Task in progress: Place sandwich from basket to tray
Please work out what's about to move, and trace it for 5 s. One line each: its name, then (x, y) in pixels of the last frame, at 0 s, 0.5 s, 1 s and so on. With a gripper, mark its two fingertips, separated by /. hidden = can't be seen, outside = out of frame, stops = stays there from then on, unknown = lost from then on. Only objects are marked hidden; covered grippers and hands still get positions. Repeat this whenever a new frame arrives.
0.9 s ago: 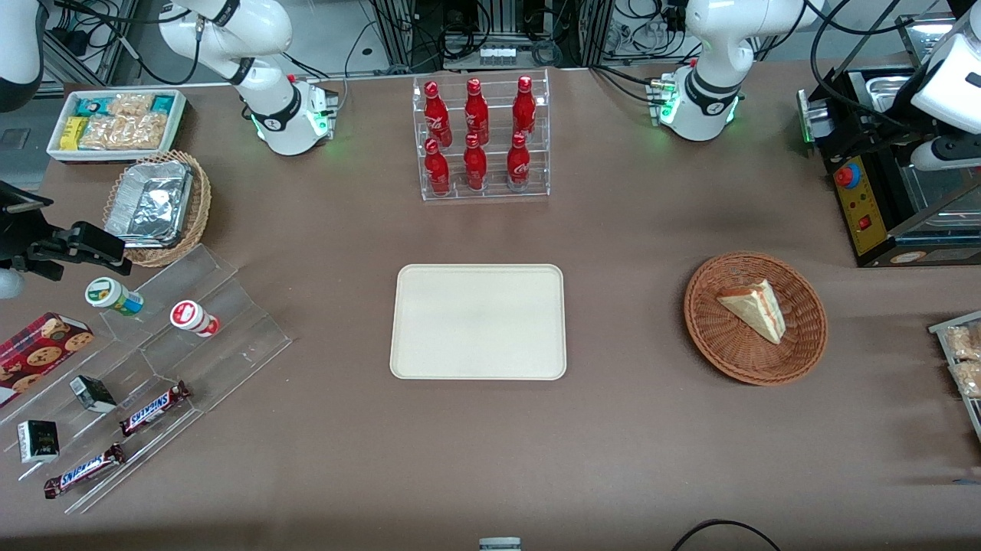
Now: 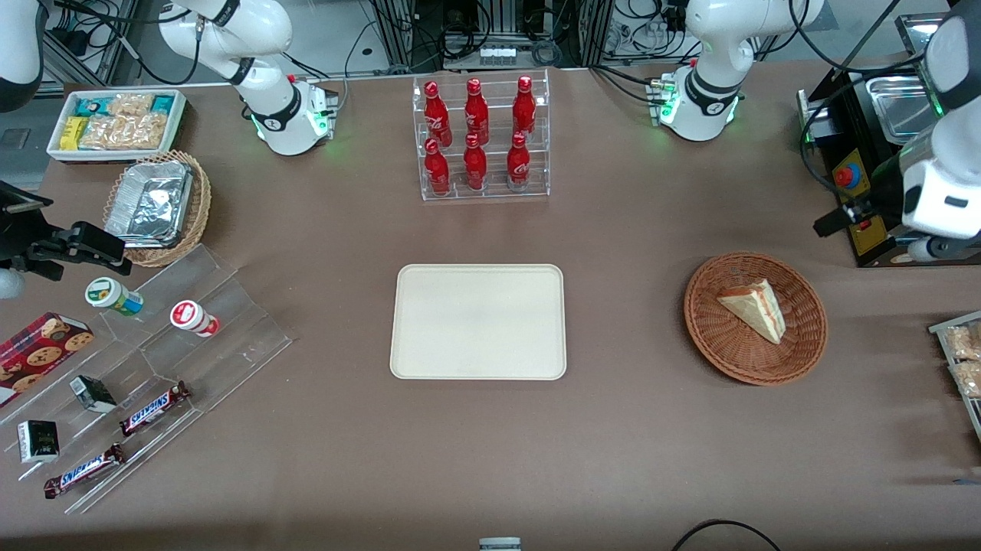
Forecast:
triangular sandwich: (756, 309) (756, 309) (756, 309) (756, 309) (756, 309) (756, 309) (756, 309) (756, 309) (756, 309) (759, 307) (719, 307)
gripper: (819, 232)/(867, 205) (802, 260)/(835, 227) (779, 285)/(805, 252) (766, 304)/(790, 272) (759, 309)/(783, 279) (748, 310)/(771, 280) (743, 309)/(765, 280) (743, 305)/(757, 287) (746, 300)/(750, 295) (750, 299)/(753, 294) (747, 280)/(753, 275)

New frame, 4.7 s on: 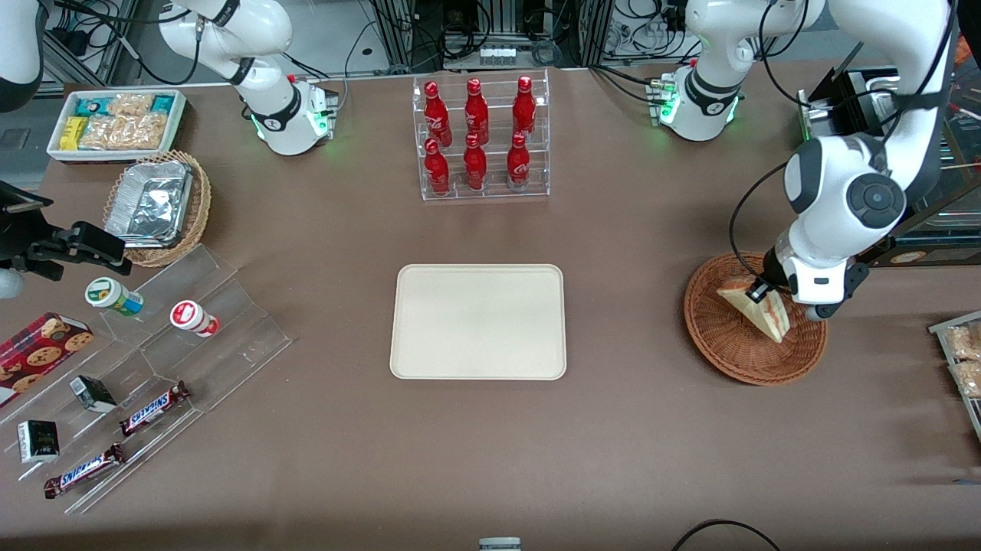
triangular sandwich: (760, 306) (694, 308) (628, 310) (564, 313) (531, 314) stops
gripper: (751, 293)/(756, 288) (731, 273)/(737, 268) (641, 263)/(649, 261) (554, 286)/(561, 285) (527, 288)/(533, 288) (526, 293)/(532, 293) (511, 295)/(545, 294) (528, 270)/(575, 262) (620, 252)/(674, 234) (733, 244)/(791, 225) (821, 232)/(882, 218)

